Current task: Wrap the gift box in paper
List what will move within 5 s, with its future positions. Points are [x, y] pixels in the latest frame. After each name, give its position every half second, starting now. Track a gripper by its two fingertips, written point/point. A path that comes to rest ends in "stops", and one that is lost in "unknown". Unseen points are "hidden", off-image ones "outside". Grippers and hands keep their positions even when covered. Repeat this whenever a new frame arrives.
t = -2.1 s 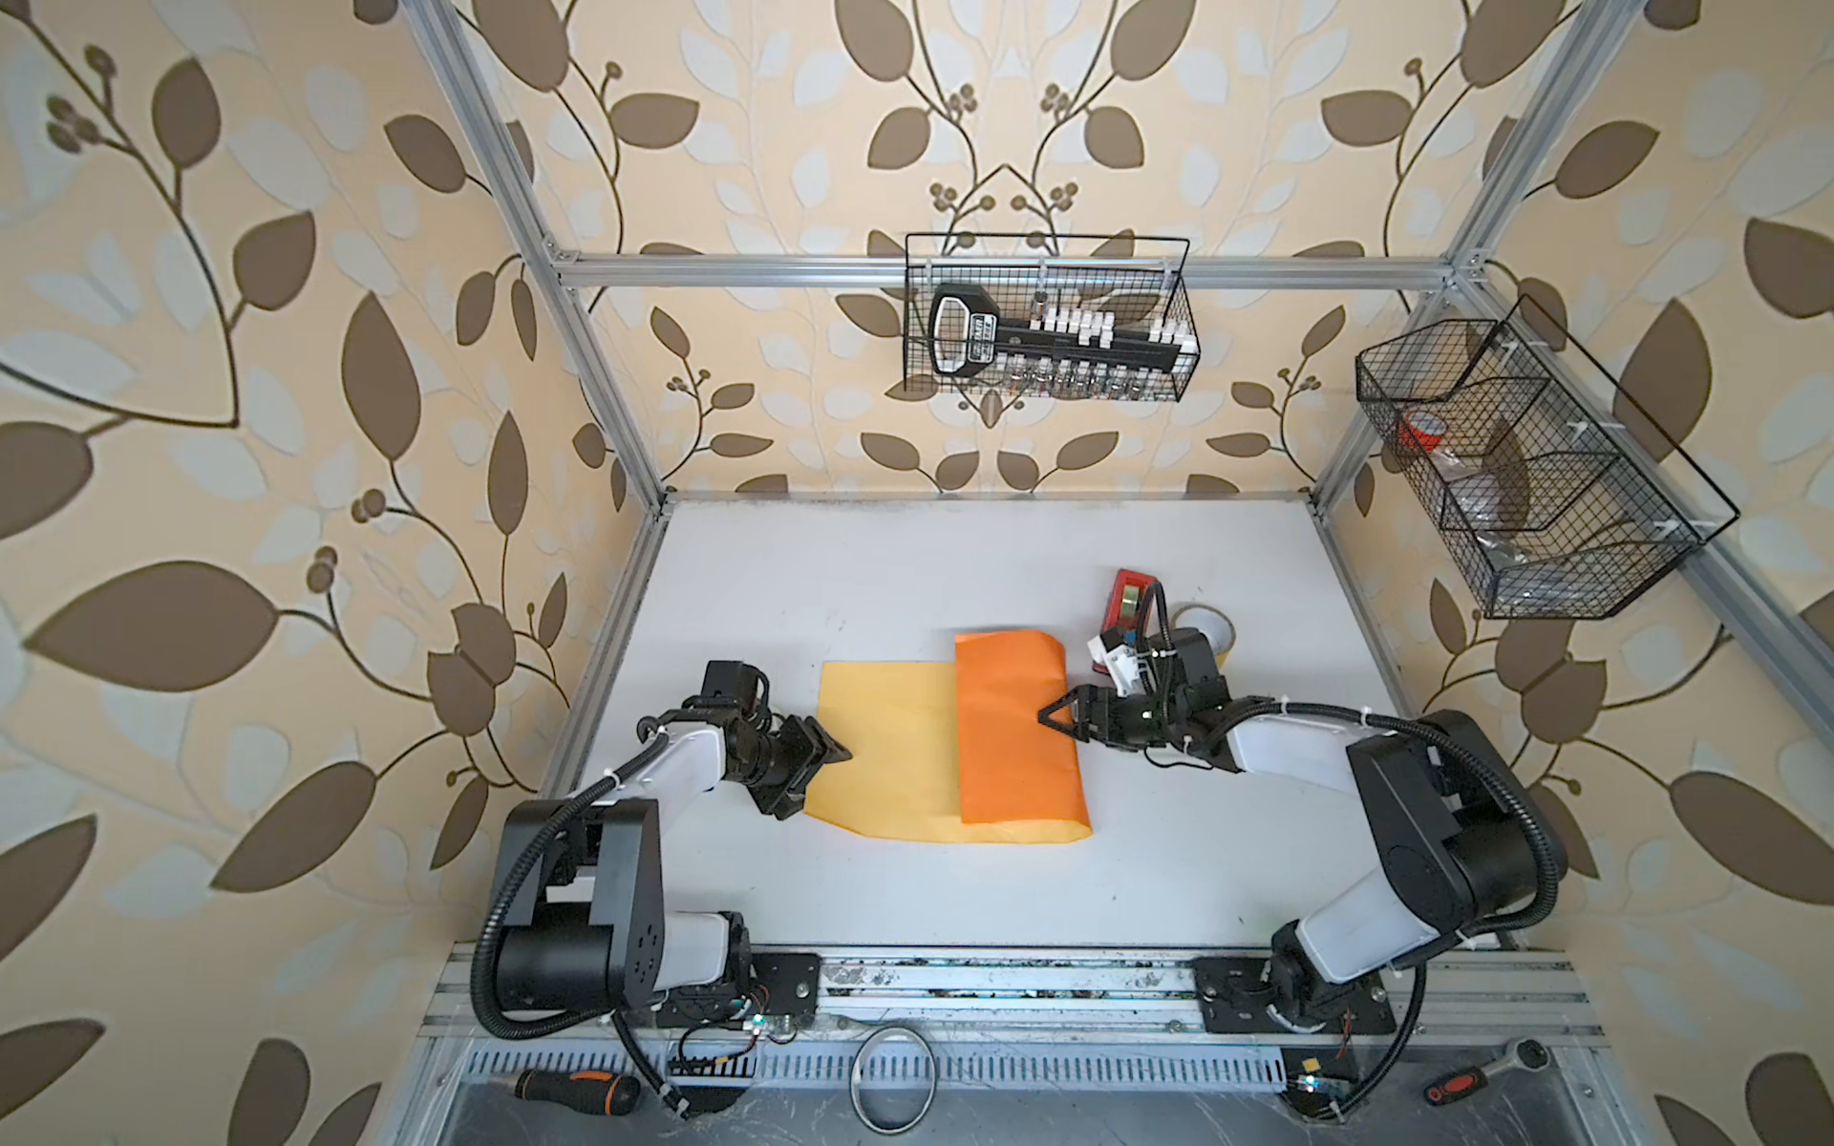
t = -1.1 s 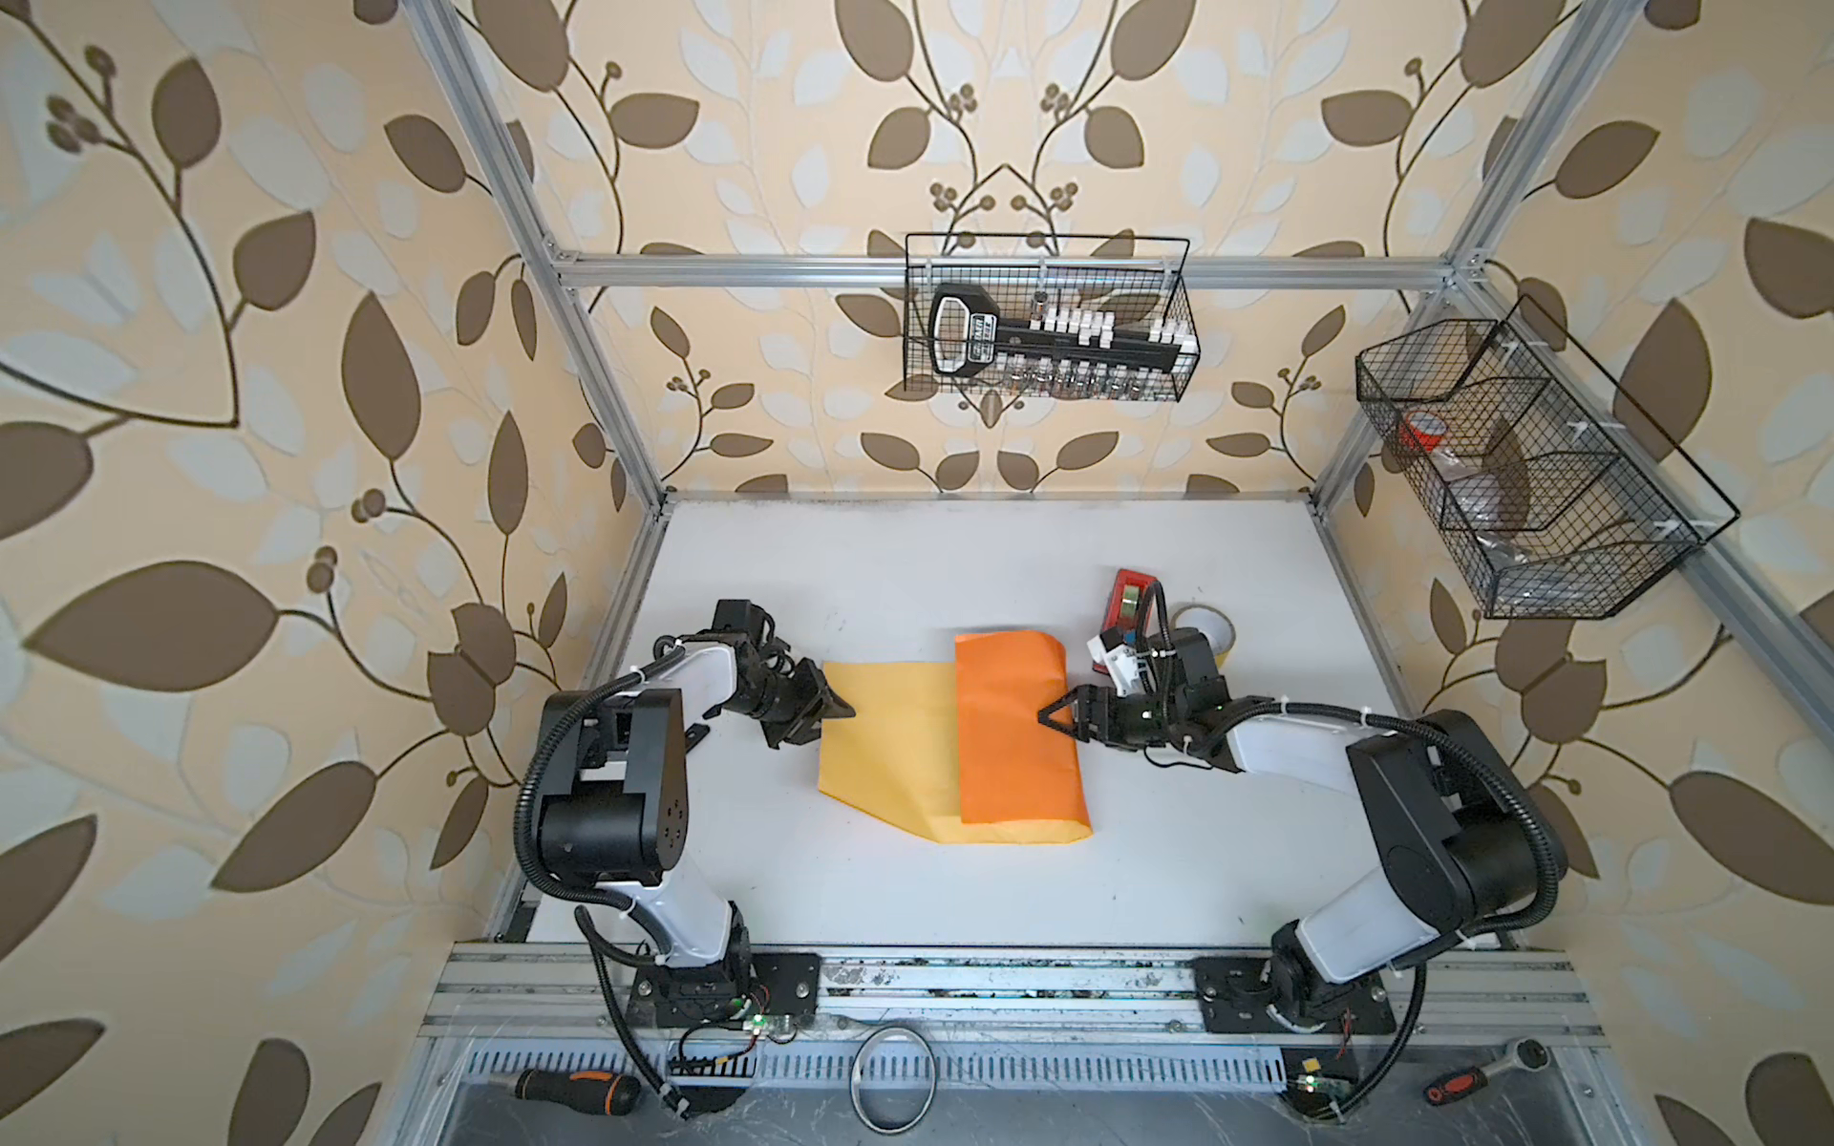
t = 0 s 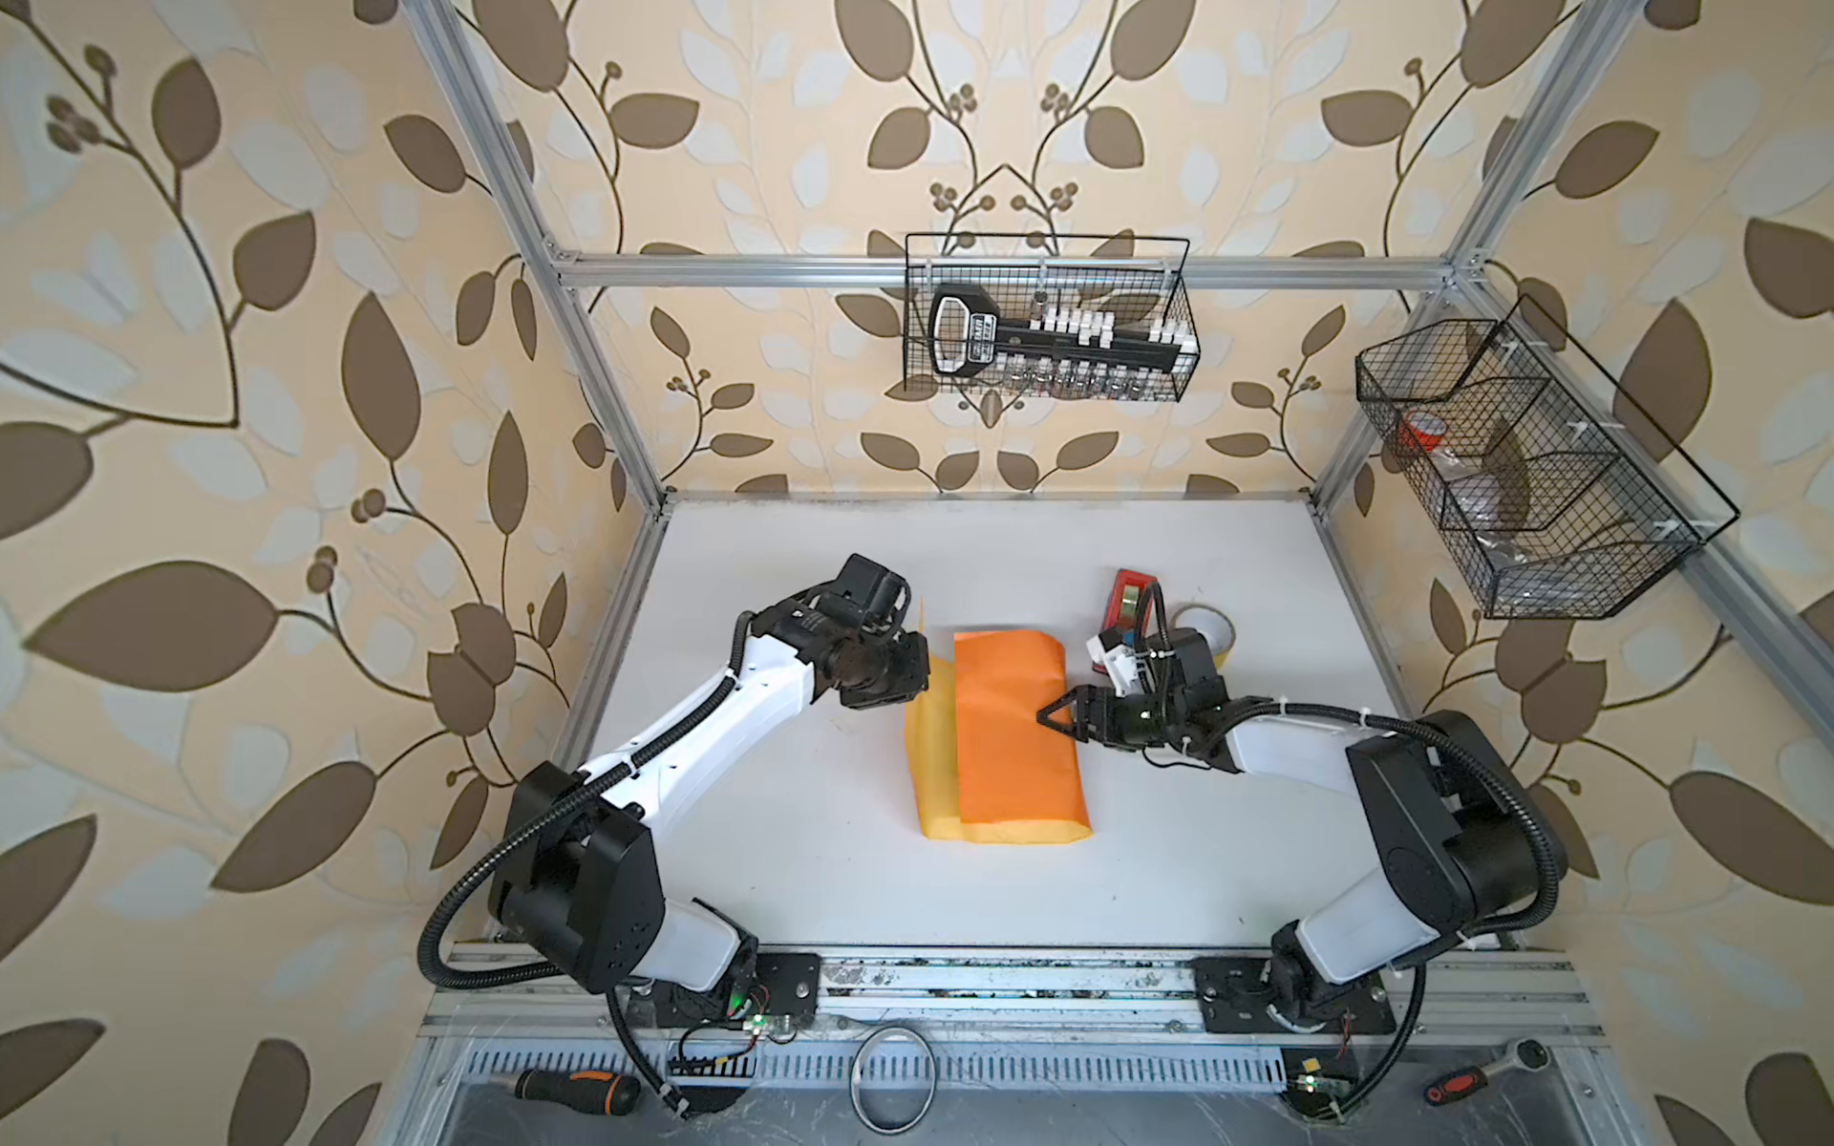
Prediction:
left gripper: [928, 682]/[917, 693] [976, 699]/[964, 708] [1023, 716]/[1012, 722] [1048, 714]/[1037, 719] [1044, 708]/[1033, 714] [1042, 700]/[1033, 707] stops

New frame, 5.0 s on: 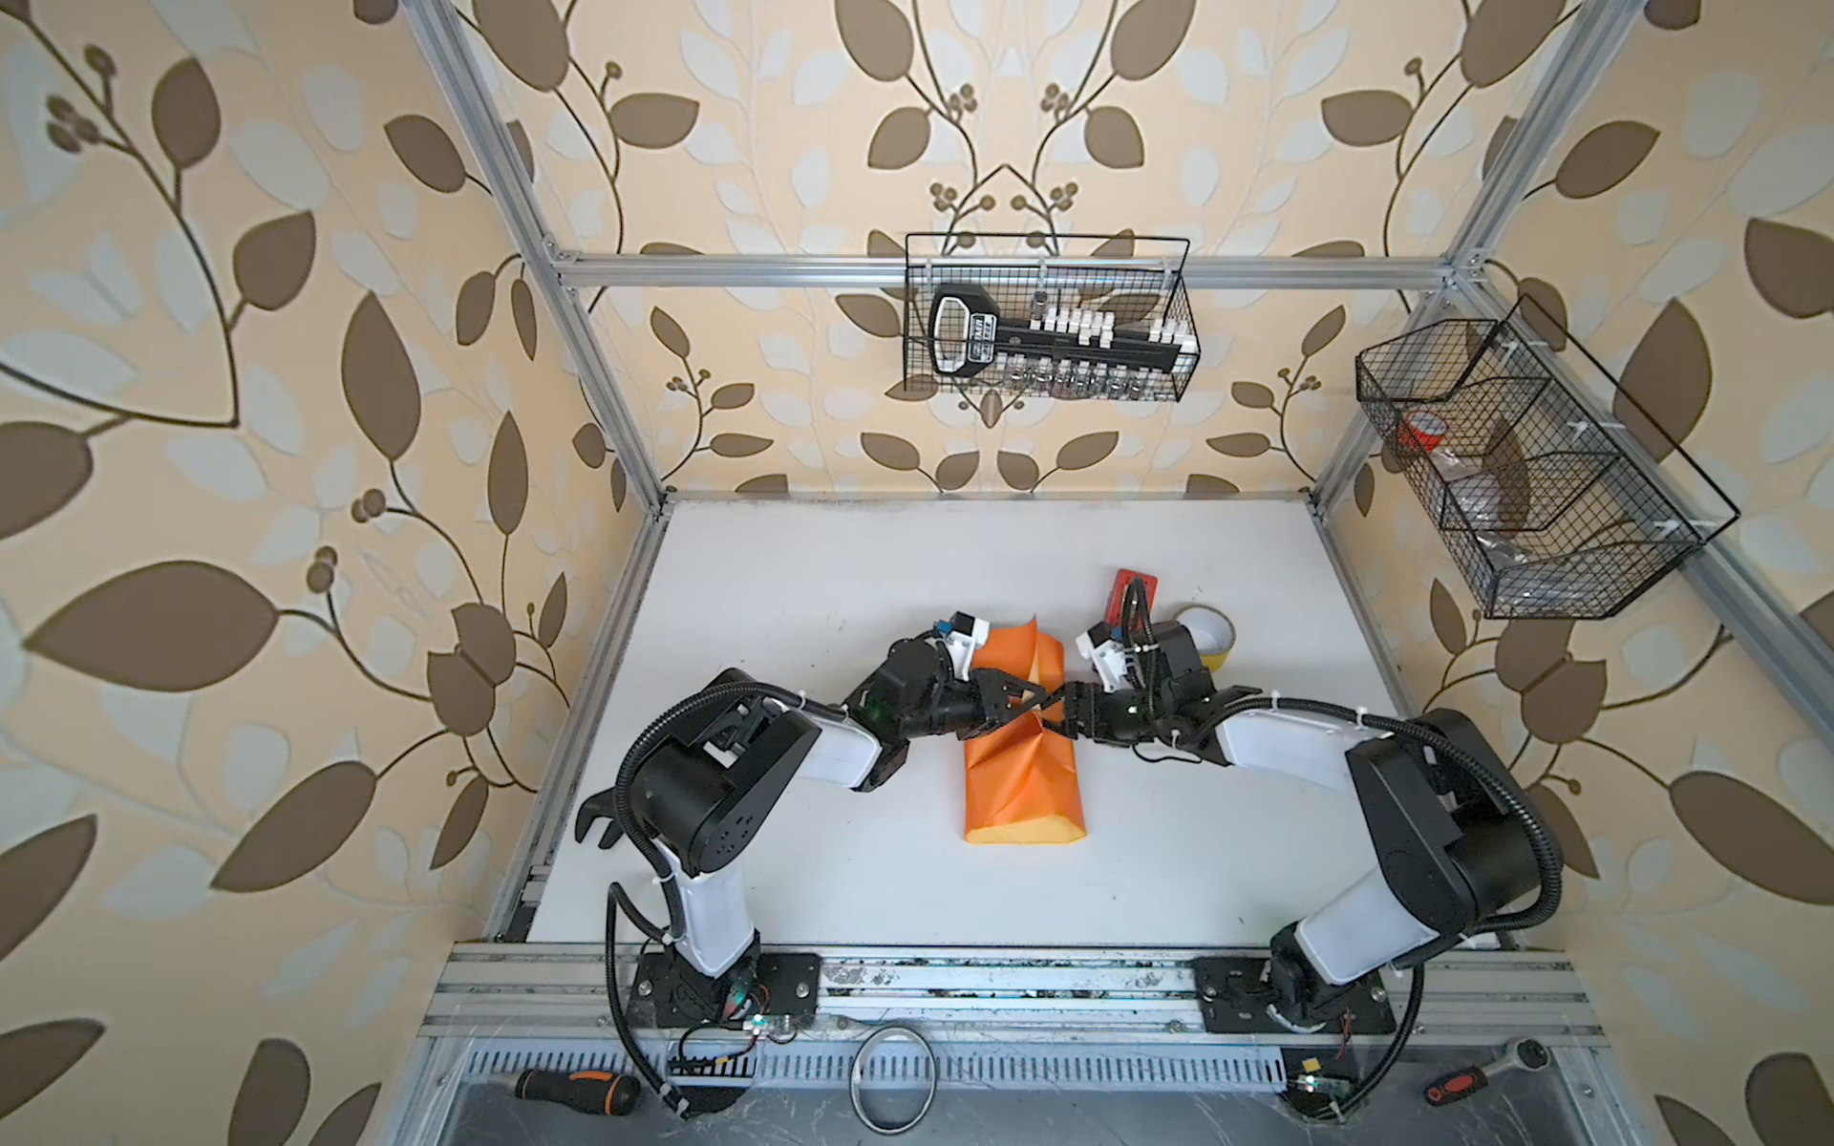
left gripper: [1046, 688]/[1035, 705] [1050, 688]/[1026, 711] [1052, 688]/[1023, 713] [1053, 688]/[1025, 712] [1055, 687]/[1026, 710] [978, 683]/[950, 703] [994, 701]/[965, 719] [999, 706]/[969, 723] stops
right gripper: [1037, 713]/[1075, 736] [1060, 707]/[1087, 732] [1074, 708]/[1104, 734] [1059, 716]/[1096, 740] [1049, 719]/[1089, 745] stops

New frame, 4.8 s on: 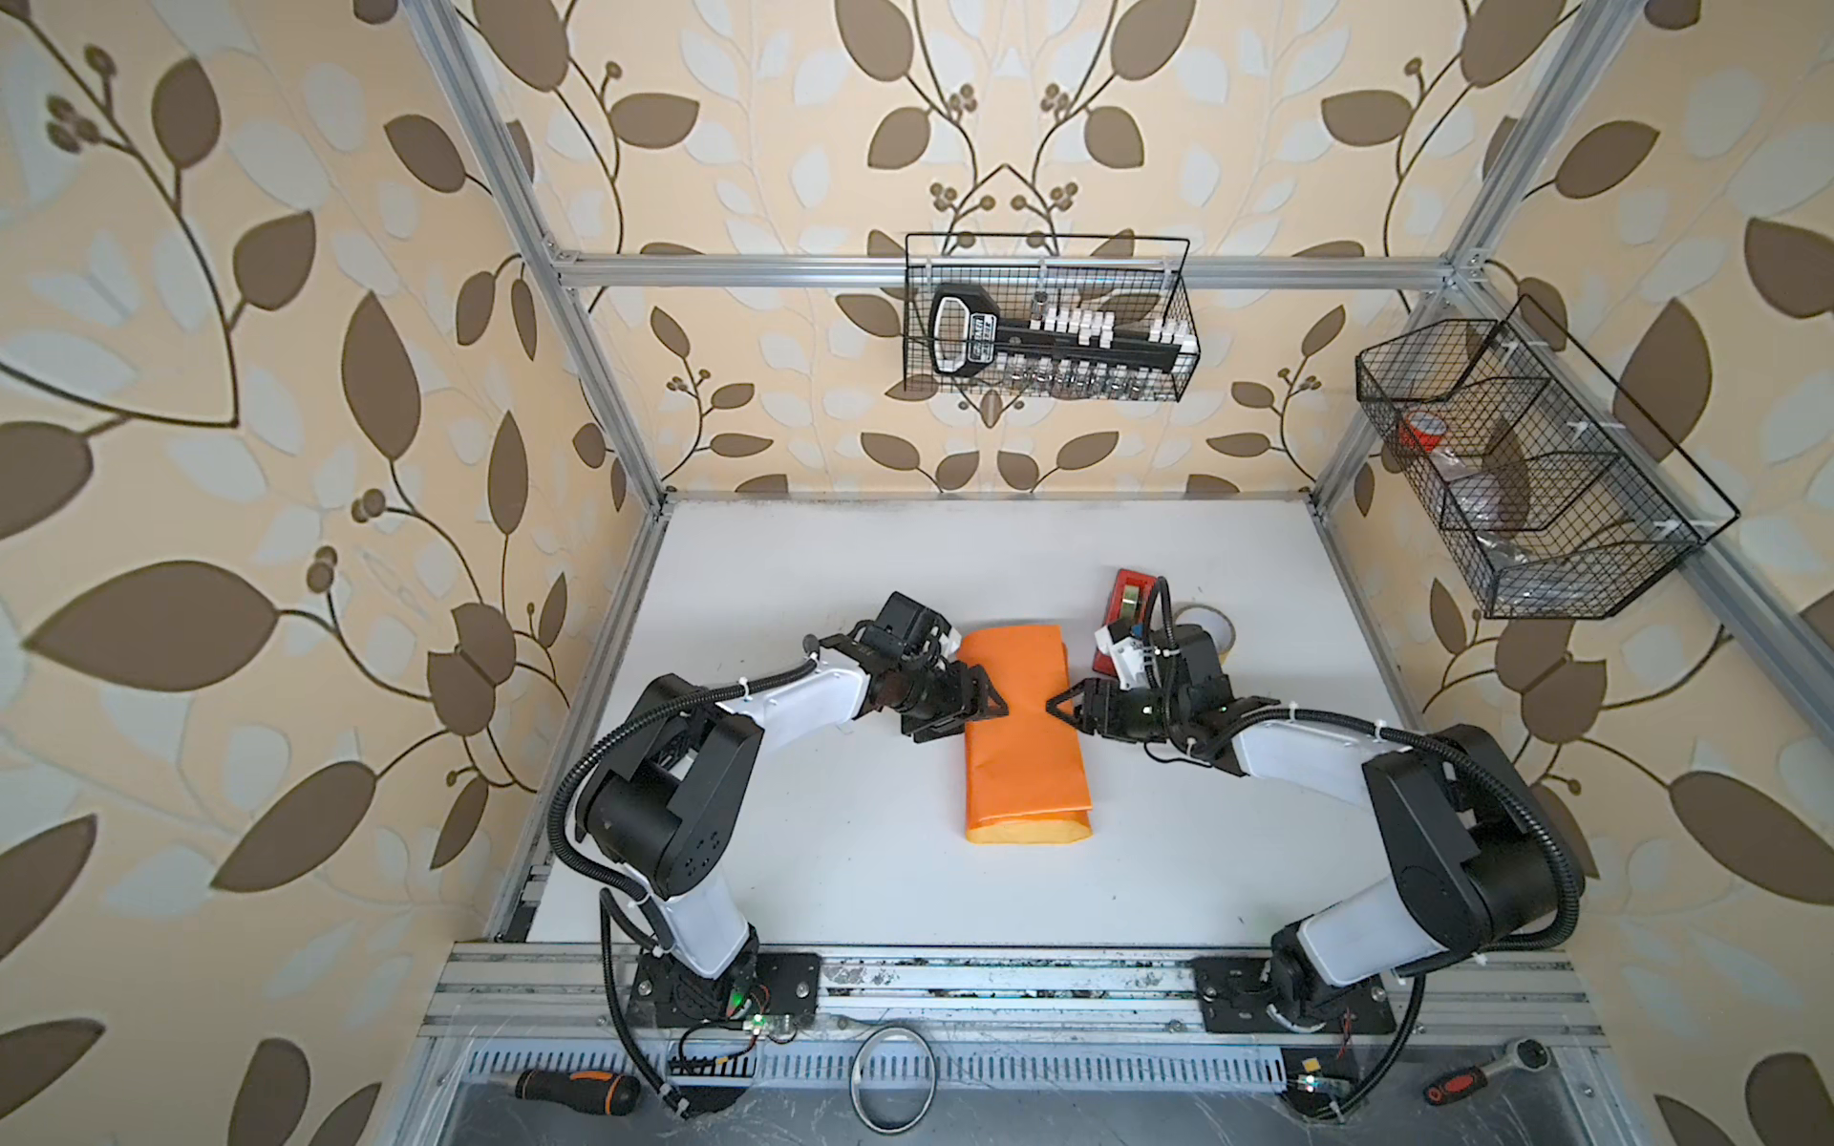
piece of clear tape: [1123, 625] [1123, 625] [1123, 625] [1123, 625] [1123, 625] [1123, 625] [1122, 626] [1117, 636] [1113, 671] [1121, 674] [1129, 679]
right gripper: [1046, 705]/[1086, 731] [1049, 708]/[1089, 733] [1132, 636]/[1158, 668] [1128, 625]/[1154, 647] [1124, 626]/[1150, 647] [1121, 627]/[1147, 647] [1117, 626]/[1136, 641] [1115, 636]/[1123, 644] [1116, 670]/[1122, 679] [1124, 671]/[1130, 680] [1131, 676]/[1137, 684]

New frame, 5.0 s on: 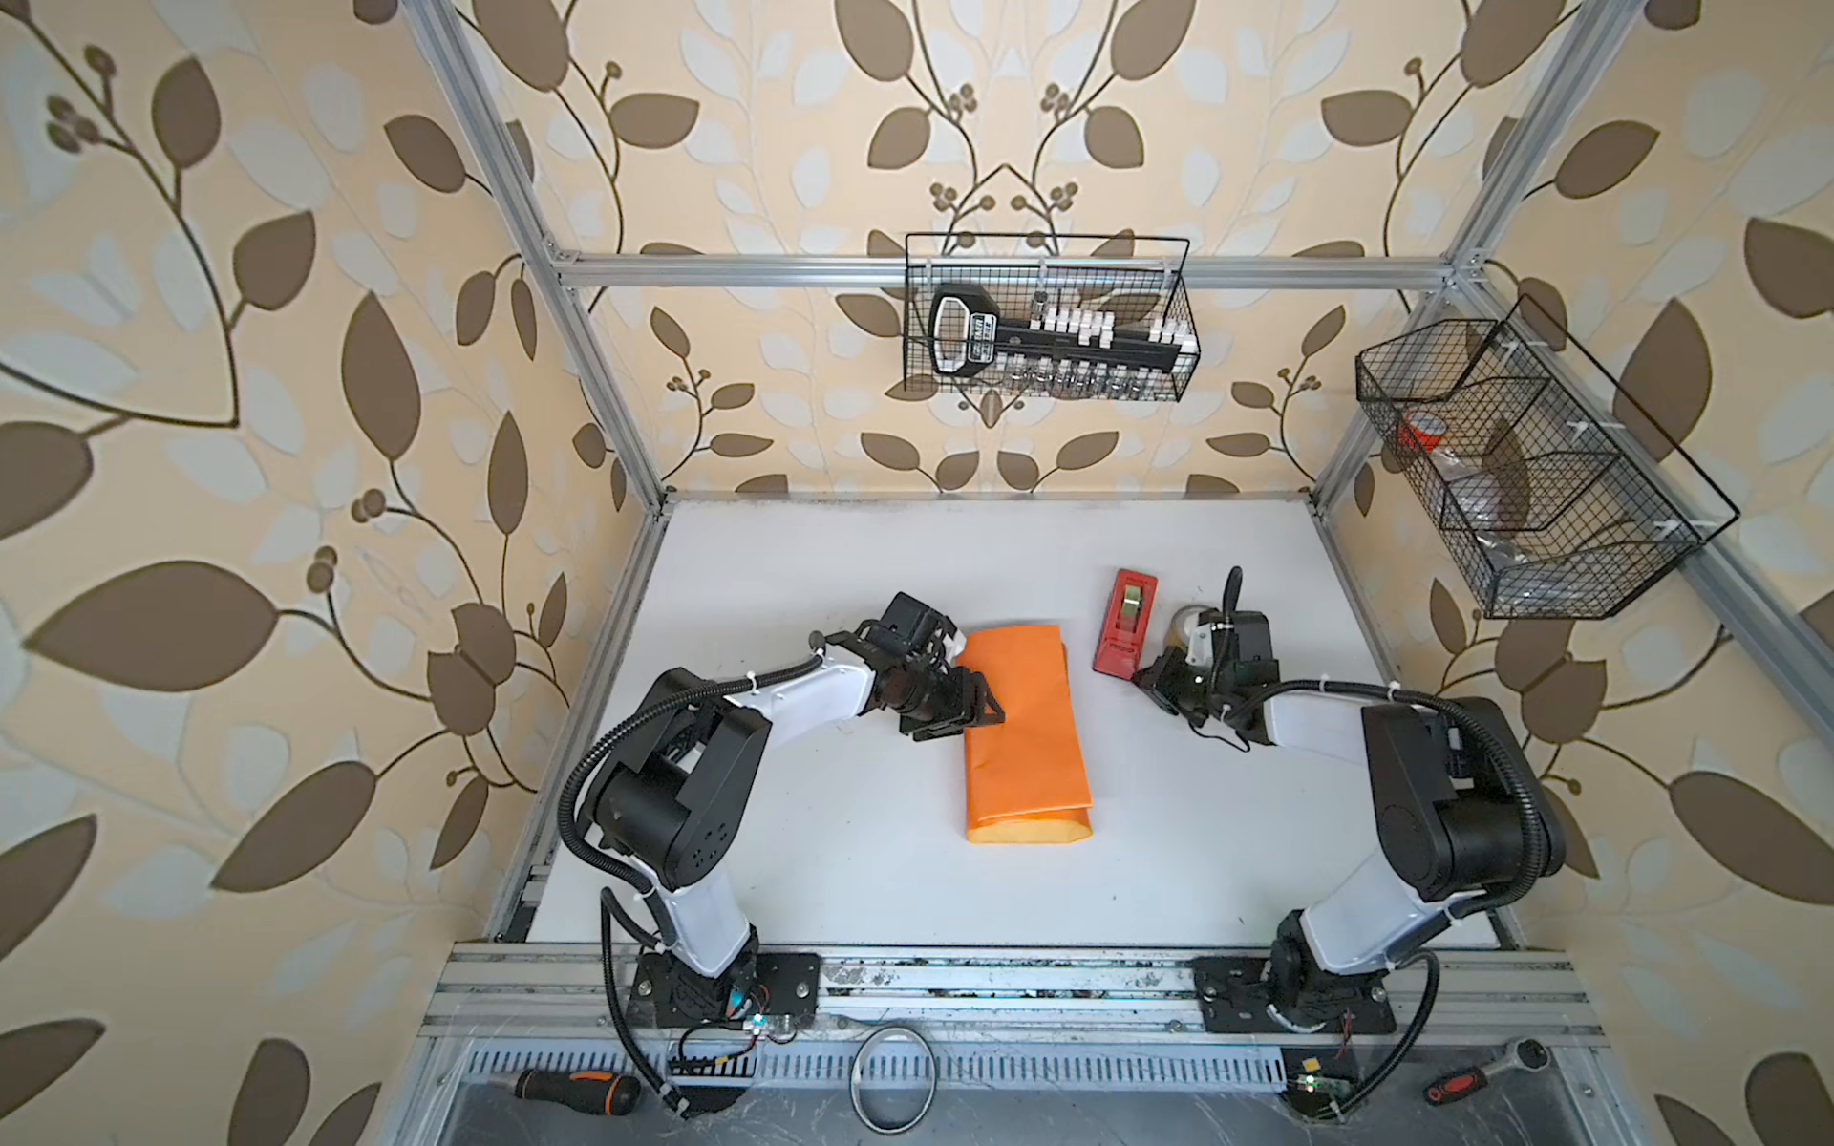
piece of clear tape: [1129, 679] [1105, 683] [1081, 688] [1067, 692] [1069, 696] [1072, 705] [1071, 706] [1069, 708] [1069, 708] hidden hidden
right gripper: [1132, 676]/[1138, 685] [1107, 681]/[1112, 689] [1081, 685]/[1087, 694] [1067, 689]/[1072, 698] [1069, 693]/[1072, 702] [1072, 702]/[1075, 711] [1070, 704]/[1075, 722] [1066, 708]/[1075, 739] [1054, 705]/[1068, 749] [1052, 679]/[1075, 725] [1035, 696]/[1046, 739]

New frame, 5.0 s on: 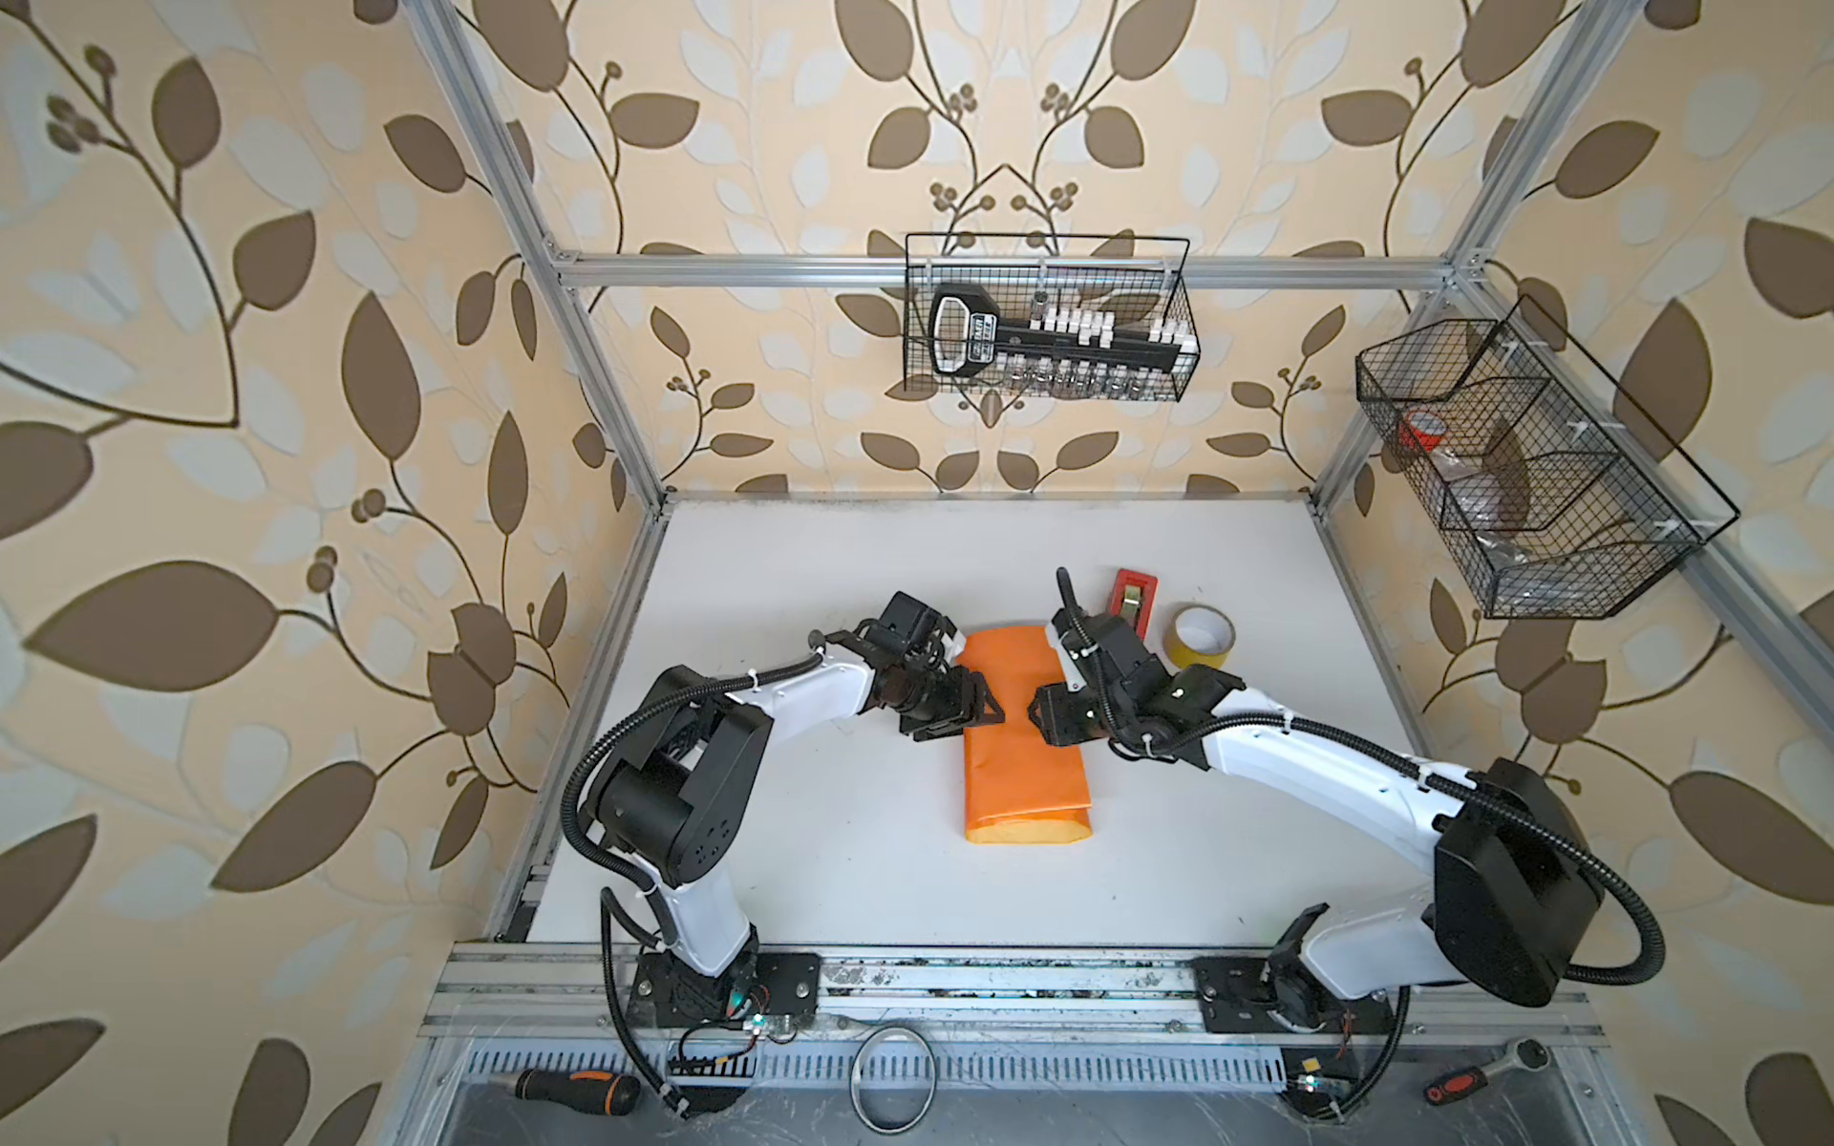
orange wrapping paper: [1023, 733] [1023, 733] [1023, 733] [1023, 733] [1023, 733] [1020, 731] [1020, 728] [1011, 719] [994, 705] stops
left gripper: [1003, 716]/[966, 731] [1003, 716]/[966, 731] [1003, 716]/[966, 731] [1003, 716]/[966, 731] [1003, 716]/[965, 731] [1000, 716]/[963, 731] [1000, 708]/[960, 722] [996, 677]/[952, 700] [974, 673]/[934, 708] [958, 736]/[921, 755] [969, 761]/[950, 776]
right gripper: [1035, 696]/[1046, 739] [1037, 702]/[1049, 745] [1037, 696]/[1049, 739] [1035, 693]/[1046, 736] [1024, 699]/[1046, 730] [1012, 699]/[1049, 725] [1046, 696]/[1086, 725] [1036, 704]/[1076, 735] [1000, 708]/[1040, 736] [1010, 757]/[1047, 793] [1025, 767]/[1051, 799]

